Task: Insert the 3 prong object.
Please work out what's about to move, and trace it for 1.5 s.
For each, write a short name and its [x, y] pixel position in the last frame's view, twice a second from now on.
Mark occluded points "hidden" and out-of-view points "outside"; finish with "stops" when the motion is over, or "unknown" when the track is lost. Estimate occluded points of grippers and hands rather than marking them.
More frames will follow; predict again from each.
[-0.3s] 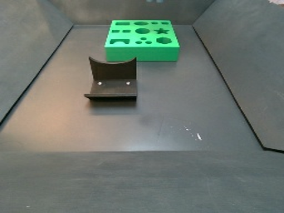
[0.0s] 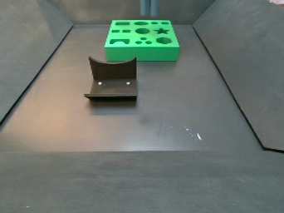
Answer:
blue three-prong object: [149, 7] [142, 15] [143, 18] [144, 20]

